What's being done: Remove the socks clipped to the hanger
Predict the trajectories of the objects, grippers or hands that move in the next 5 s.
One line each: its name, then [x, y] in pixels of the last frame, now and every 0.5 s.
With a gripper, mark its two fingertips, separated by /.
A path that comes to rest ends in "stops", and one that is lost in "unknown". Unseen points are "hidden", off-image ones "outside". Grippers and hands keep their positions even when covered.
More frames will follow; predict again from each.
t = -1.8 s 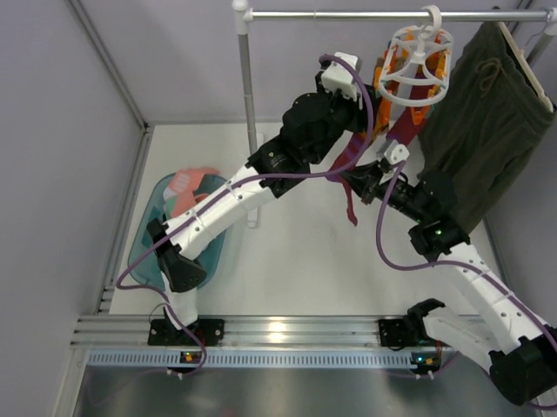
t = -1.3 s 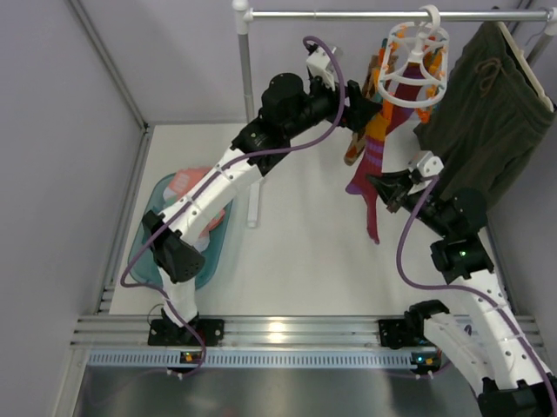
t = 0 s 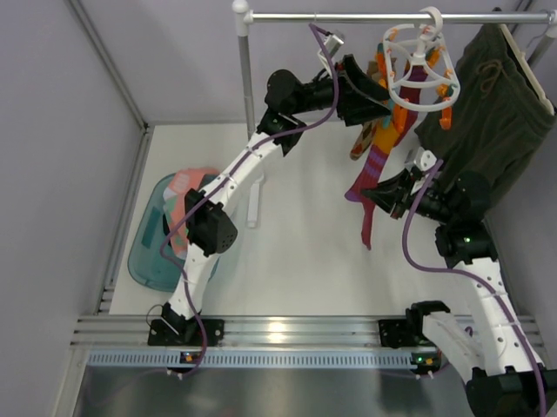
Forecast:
maroon and purple sock: [372, 175] [372, 179] [364, 205] [358, 214] [324, 215] [245, 205] [188, 199] [181, 230] stops
maroon and purple sock: [412, 96] [413, 91] [406, 106] [412, 113] [424, 125] [429, 121] [418, 127] [424, 124] [430, 126] [416, 124] [422, 124]
brown argyle sock: [366, 116] [365, 122] [369, 117] [373, 119] [377, 121] [381, 119] [372, 122] [379, 119] stops
brown argyle sock: [372, 106] [371, 109] [376, 106] [379, 110] [386, 113] [392, 107] [381, 108] [387, 106] [391, 108] [382, 106] [384, 108]
robot's left gripper: [391, 94]/[390, 109] [400, 102]/[400, 114] [402, 97]/[402, 99] [393, 109]/[398, 119] [303, 107]/[327, 110] [174, 165]/[209, 151] [125, 188]/[164, 171] [108, 217]/[146, 199] [109, 221]/[146, 202] [118, 223]/[154, 205] [122, 225]/[158, 208]
robot's right gripper: [359, 191]/[359, 191] [360, 193]/[360, 193] [359, 197]/[359, 197] [357, 202]/[357, 202] [329, 206]/[329, 206] [236, 196]/[236, 196] [160, 195]/[163, 188] [186, 223]/[202, 209] [180, 191]/[195, 184] [189, 198]/[202, 194] [186, 200]/[186, 200]

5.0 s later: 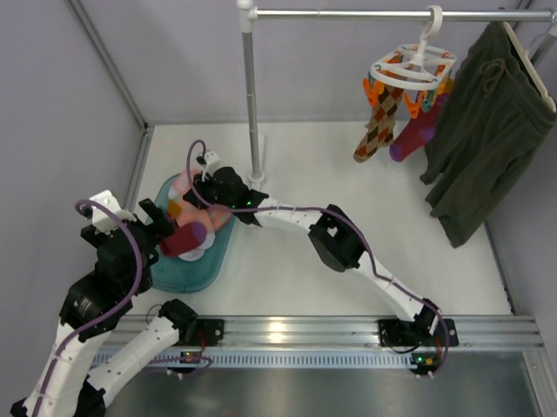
maroon and purple sock: [182, 232] [185, 241] [181, 243] [178, 243] hidden hidden hidden hidden hidden hidden hidden
maroon and purple sock: [423, 124] [425, 124] [420, 125] [421, 125] [422, 125] [418, 125] [423, 122] [432, 121] [426, 136] [407, 139] [384, 137]
brown argyle sock: [378, 121] [379, 121] [377, 121] [377, 121] [378, 121] [376, 121] [378, 121] [383, 117] [386, 123] [389, 125] [377, 127]
brown argyle sock: [385, 108] [386, 108] [384, 108] [384, 108] [385, 108] [382, 108] [385, 108] [396, 106] [401, 113] [405, 120] [393, 126]
white clip hanger: [413, 68] [413, 68] [413, 68] [413, 68] [413, 68] [413, 68] [413, 68] [414, 67] [412, 68] [403, 66] [392, 62]
pink sock with green dots: [188, 209] [185, 202] [191, 222] [196, 236] stops
robot's left gripper: [122, 225]/[158, 208] [125, 225]/[160, 208] [133, 221]/[168, 205] [184, 197]/[215, 194] [282, 183]/[304, 188] [277, 188]/[301, 196] [269, 194]/[292, 205] [273, 191]/[295, 204] [316, 180]/[341, 199] [323, 169]/[362, 185] [278, 123]/[322, 129]
robot's right gripper: [184, 200]/[184, 200] [173, 201]/[173, 201] [170, 235]/[178, 220] [241, 193]/[263, 174] [376, 178]/[406, 184] [393, 163]/[417, 172] [405, 137]/[425, 143] [415, 135]/[415, 135] [410, 155]/[410, 155] [369, 173]/[369, 173] [327, 167]/[327, 167]

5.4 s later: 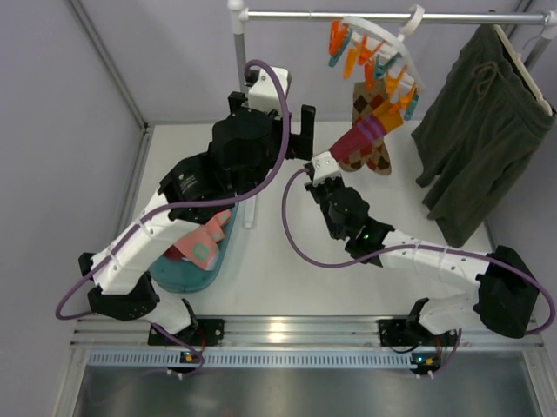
maroon and purple sock: [364, 135] [381, 127] [430, 115] [415, 128] [381, 108] [414, 123] [423, 127] [394, 124] [399, 126] [418, 125] [438, 141]
brown argyle sock: [360, 130] [357, 121] [385, 116] [366, 118] [352, 126] [367, 119] [374, 124] [356, 119] [366, 129] [367, 126] [389, 124]
brown argyle sock: [377, 130] [368, 117] [405, 107] [375, 106] [358, 108] [374, 105] [389, 115] [363, 104] [369, 113] [379, 113] [407, 120]
white clip hanger: [381, 57] [402, 71] [399, 69] [396, 69] [404, 70] [399, 70] [398, 70] [398, 70] [398, 70] [402, 69] [403, 68]
robot's left gripper: [268, 115]/[311, 124] [293, 148]/[330, 161] [293, 152]/[330, 164] [309, 174]/[339, 189] [295, 194]/[319, 215] [307, 174]/[336, 191] [324, 151]/[349, 163] [314, 177]/[336, 189] [315, 187]/[332, 204] [317, 192]/[334, 211] [350, 214]/[365, 241]
robot's right gripper: [319, 167]/[319, 167] [361, 159]/[361, 159] [387, 152]/[406, 150] [413, 145]/[436, 145] [421, 119]/[441, 116] [427, 123]/[448, 121] [440, 135]/[461, 136] [426, 120]/[445, 119] [415, 101]/[432, 94] [411, 99]/[411, 99] [453, 106]/[453, 106]

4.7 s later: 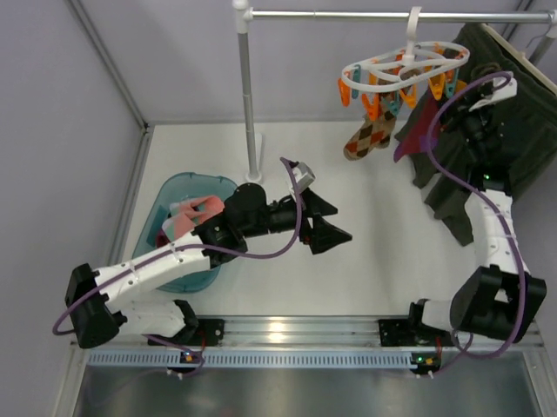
maroon and purple sock: [426, 124] [449, 156] [406, 173] [371, 176] [355, 175] [352, 181] [333, 200] [274, 188] [205, 189] [189, 210] [197, 218]
brown argyle sock: [367, 124] [409, 123] [407, 120] [407, 123] [405, 133] [401, 135] [402, 133] [404, 139] [400, 133] [393, 129] [392, 130]
brown argyle sock: [384, 113] [427, 126] [423, 125] [418, 123] [411, 125] [406, 126] [407, 126] [409, 140] [411, 144] [408, 139] [406, 140]
white clip hanger: [404, 69] [403, 67] [398, 66] [397, 62] [398, 59] [396, 57] [400, 58] [401, 60] [395, 60] stops
robot's left gripper: [338, 210]/[351, 235] [342, 193]/[365, 214] [367, 136]/[401, 155] [359, 108]/[394, 122] [356, 107]/[386, 120] [371, 108]/[379, 112] [355, 110]/[381, 121] [225, 131]/[267, 128] [107, 181]/[146, 158] [155, 175]/[194, 171] [182, 177]/[218, 179]
robot's right gripper: [435, 94]/[435, 94] [457, 132]/[457, 132] [410, 150]/[410, 150] [368, 154]/[368, 154] [355, 150]/[355, 150] [350, 154]/[350, 154] [334, 187]/[334, 187] [271, 177]/[271, 177] [170, 179]/[170, 179] [178, 223]/[192, 205] [284, 169]/[308, 153]

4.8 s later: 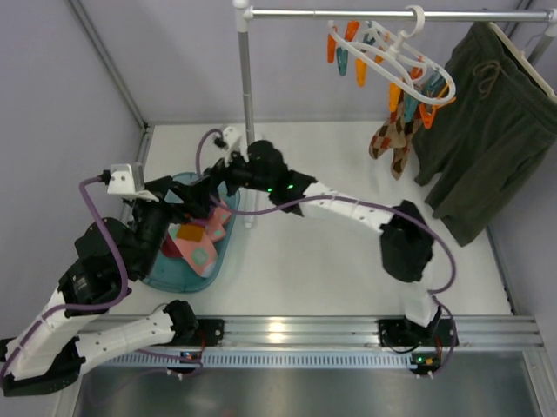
brown argyle sock: [388, 130] [396, 130] [393, 130] [393, 129] [395, 128] [409, 136] [350, 163] [347, 159] [341, 152] [342, 150] [349, 161]
brown argyle sock: [404, 140] [408, 139] [405, 141] [406, 140] [414, 136] [421, 139] [397, 139] [391, 139] [392, 136] [384, 140] [379, 138]
white clip hanger: [393, 60] [394, 61] [392, 61] [392, 61] [395, 61] [405, 62] [396, 59] [404, 59] [389, 57] [400, 57] [400, 56]
robot's left gripper: [172, 175]/[209, 175] [199, 181]/[233, 187] [229, 191]/[262, 201] [250, 201]/[281, 213] [259, 199]/[288, 213] [279, 175]/[306, 190] [304, 138]/[338, 151] [312, 171]/[339, 187] [327, 163]/[353, 178] [340, 162]/[340, 162] [345, 176]/[345, 176]
robot's right gripper: [195, 193]/[213, 171] [364, 160]/[394, 156] [427, 151]/[449, 156] [418, 122]/[434, 122] [419, 112]/[419, 112] [412, 119]/[412, 119] [349, 139]/[349, 139] [346, 132]/[346, 132] [337, 139]/[337, 139] [335, 147]/[362, 146] [374, 129]/[398, 127]

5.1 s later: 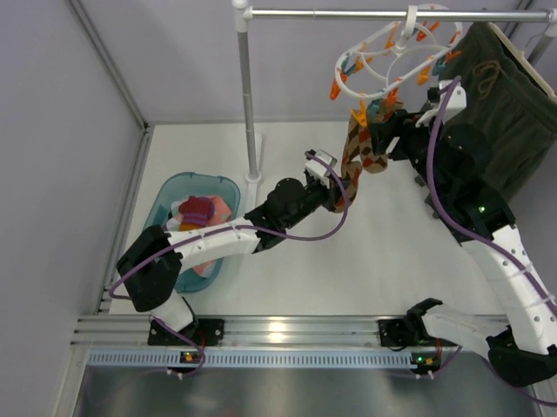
brown argyle sock: [352, 165] [355, 172] [344, 168] [342, 169] [335, 171] [290, 181] [245, 191] [195, 222] [190, 226] [184, 226] [181, 226]
brown argyle sock: [378, 136] [387, 146] [377, 137] [381, 144] [375, 139] [377, 139] [379, 140] [386, 142] [384, 133] [379, 144] [384, 142]
robot's left gripper: [350, 181]/[350, 181] [352, 187]/[352, 187] [342, 181]/[342, 181] [339, 182]/[339, 182] [339, 184]/[339, 184] [331, 183]/[331, 183] [240, 177]/[240, 177] [185, 205]/[186, 204] [181, 215]/[207, 198] [231, 186]/[257, 182] [307, 214]/[323, 234]
robot's right gripper: [370, 124]/[393, 122] [377, 128]/[398, 122] [366, 121]/[381, 107] [359, 109]/[374, 95] [356, 114]/[371, 102] [357, 98]/[358, 97] [348, 118]/[365, 103] [362, 158]/[385, 145] [399, 153]/[427, 155] [390, 132]/[414, 121] [388, 101]/[408, 78]

